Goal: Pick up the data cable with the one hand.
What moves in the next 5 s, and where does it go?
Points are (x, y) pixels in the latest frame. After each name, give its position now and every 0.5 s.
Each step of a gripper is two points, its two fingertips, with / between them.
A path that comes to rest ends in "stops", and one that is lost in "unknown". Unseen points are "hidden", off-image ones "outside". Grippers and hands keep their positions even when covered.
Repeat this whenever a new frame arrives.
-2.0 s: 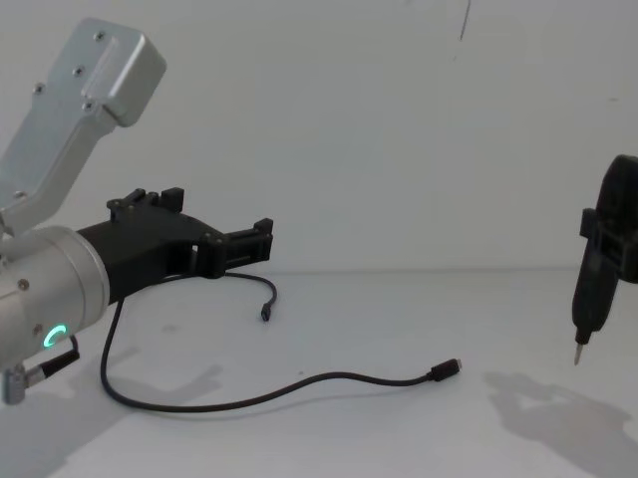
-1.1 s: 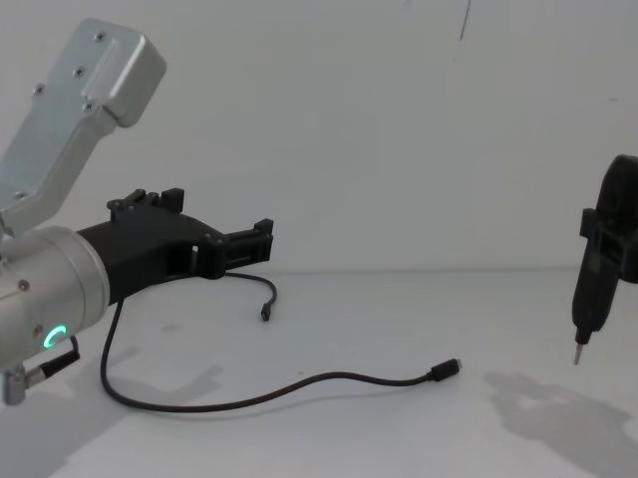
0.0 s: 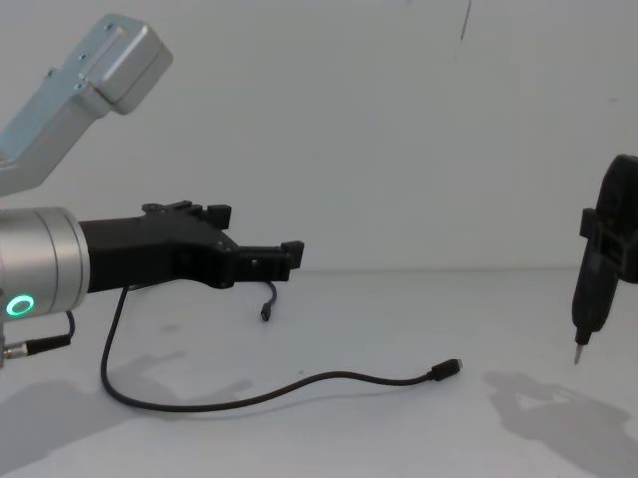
black data cable: (244, 358) (244, 358) (244, 358) (244, 358) (244, 358) (244, 358) (241, 356) (236, 353) (240, 351) (269, 323) (303, 288)
black tester pen: (604, 251) (604, 251) (604, 251) (604, 251) (604, 251) (604, 251) (604, 251) (604, 251) (607, 239) (613, 202) (621, 159)
left gripper: (298, 254)/(224, 216) (318, 285)/(261, 248) (324, 336)/(285, 301) (331, 368)/(299, 324) (342, 387)/(311, 341) (350, 387)/(320, 347) (346, 378)/(327, 352) (336, 367)/(333, 358) (341, 361)/(339, 353) (358, 322)/(356, 312) (377, 274)/(376, 262)
right gripper: (607, 239)/(587, 222) (607, 239)/(587, 222) (607, 239)/(587, 222) (607, 239)/(587, 222) (607, 239)/(587, 222) (607, 239)/(587, 222) (607, 239)/(587, 222) (607, 239)/(587, 222) (612, 226)/(591, 209) (620, 179)/(602, 163) (628, 123)/(615, 109)

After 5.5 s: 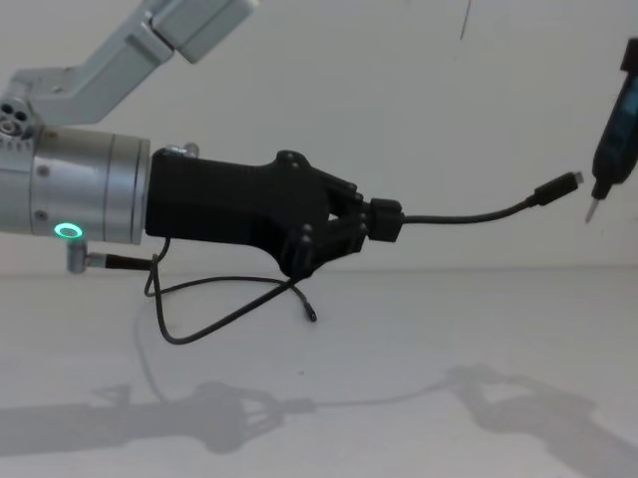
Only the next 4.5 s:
black data cable: (337, 253) (347, 240) (351, 236) stops
black tester pen: (628, 116) (635, 131) hidden hidden hidden (615, 38) (625, 41) (628, 55) (630, 70) (632, 76)
left gripper: (397, 227)/(397, 212) (400, 210)/(400, 195) (402, 202)/(402, 187) stops

